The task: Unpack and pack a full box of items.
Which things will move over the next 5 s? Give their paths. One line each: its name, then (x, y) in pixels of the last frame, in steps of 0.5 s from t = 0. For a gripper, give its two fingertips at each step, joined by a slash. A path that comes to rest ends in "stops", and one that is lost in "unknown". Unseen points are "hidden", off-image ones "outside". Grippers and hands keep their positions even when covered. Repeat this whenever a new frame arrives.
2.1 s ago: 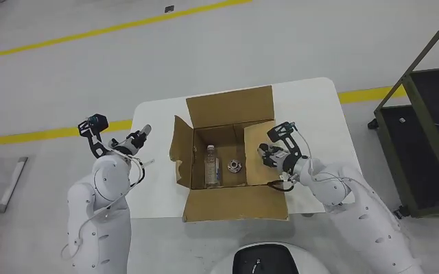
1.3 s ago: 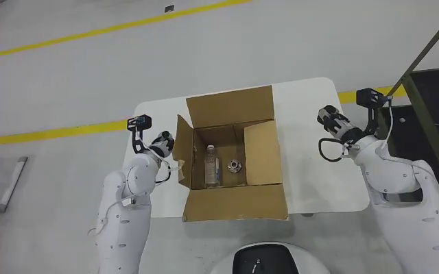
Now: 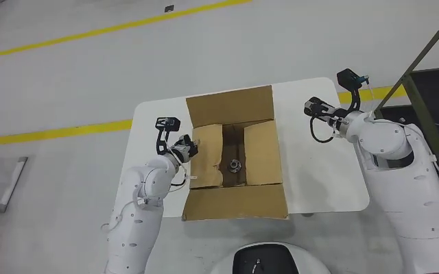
brown cardboard box: (234, 156) (234, 156) (234, 156) (234, 158) (235, 164) stops
robot's left gripper: (189, 140)/(201, 141) (159, 138)/(194, 135) (152, 142)/(187, 137) (152, 142)/(187, 137) (152, 142)/(187, 137) (152, 142)/(187, 137) (152, 142)/(187, 137) (151, 141)/(189, 155) (152, 142)/(190, 159) (138, 172)/(173, 199) (149, 186)/(183, 213)
robot's right gripper: (305, 104)/(306, 104) (300, 100)/(300, 101) (278, 96)/(278, 97) (269, 100)/(269, 100) (265, 115)/(265, 115) (255, 131)/(255, 131) (254, 131)/(254, 131) (270, 112)/(270, 112) stops

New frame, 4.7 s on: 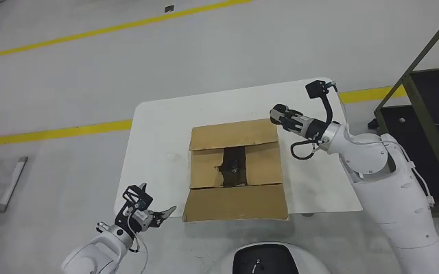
robot's left gripper: (143, 184)/(177, 210) (153, 187)/(185, 215) (165, 188)/(195, 220) (170, 163)/(204, 194) (174, 143)/(210, 166) (173, 146)/(207, 167) (163, 146)/(198, 166) (145, 161)/(181, 176) (150, 159)/(184, 174) (154, 158)/(187, 172) (164, 152)/(196, 167)
robot's right gripper: (270, 112)/(270, 112) (270, 112)/(270, 112) (270, 112)/(270, 112) (270, 112)/(270, 112) (270, 112)/(270, 112) (255, 125)/(255, 125) (245, 135)/(246, 135) (242, 134)/(242, 134) (240, 141)/(240, 141) stops

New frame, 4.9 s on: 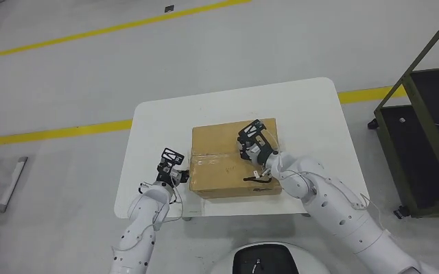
robot's left gripper: (163, 154)/(196, 169) (173, 148)/(191, 157) (177, 149)/(183, 151) (157, 144)/(192, 156) (154, 139)/(191, 147) (157, 127)/(197, 138) (170, 118)/(212, 136) (204, 121)/(244, 147) (208, 120)/(249, 149) (144, 137)/(187, 148) (133, 150)/(176, 156)
robot's right gripper: (238, 142)/(238, 142) (238, 141)/(239, 141) (238, 140)/(238, 140) (238, 139)/(238, 139) (238, 139)/(239, 139) (238, 144)/(239, 144) (243, 138)/(243, 138) (288, 125)/(290, 125) (300, 120)/(311, 120) (262, 123)/(262, 123) (224, 142)/(224, 142)

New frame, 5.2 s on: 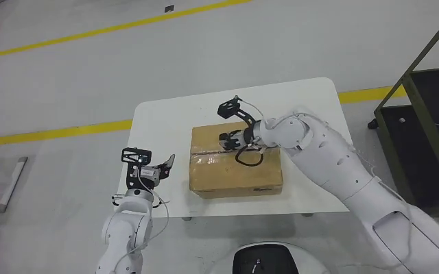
robot's left gripper: (133, 150)/(177, 157) (133, 150)/(177, 157) (133, 150)/(177, 157) (133, 150)/(177, 157) (131, 152)/(174, 157) (116, 156)/(159, 154) (112, 156)/(156, 153) (104, 159)/(147, 152) (108, 157)/(151, 151) (116, 154)/(159, 151) (125, 153)/(168, 152)
robot's right gripper: (220, 144)/(220, 144) (242, 143)/(242, 143) (259, 130)/(259, 130) (244, 135)/(245, 135) (260, 124)/(260, 124) (248, 118)/(248, 118) (218, 134)/(219, 134) (194, 148)/(194, 148) (202, 146)/(202, 146) (223, 145)/(223, 145) (257, 144)/(258, 144)

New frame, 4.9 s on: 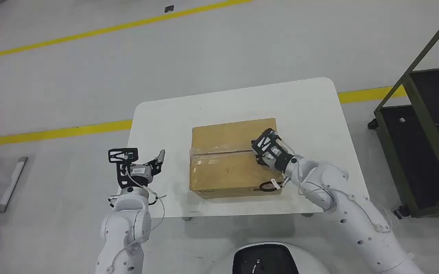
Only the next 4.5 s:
robot's left gripper: (124, 153)/(166, 152) (122, 153)/(165, 151) (107, 156)/(150, 149) (107, 156)/(150, 149) (107, 156)/(150, 149) (107, 156)/(150, 149) (112, 155)/(155, 150) (134, 151)/(177, 157) stops
robot's right gripper: (251, 144)/(252, 144) (266, 135)/(266, 135) (203, 148)/(203, 148) (197, 151)/(198, 151) (217, 147)/(217, 147) (251, 143)/(251, 143) (294, 128)/(294, 128) (302, 136)/(303, 136) (291, 146)/(317, 129) (291, 146)/(317, 129)

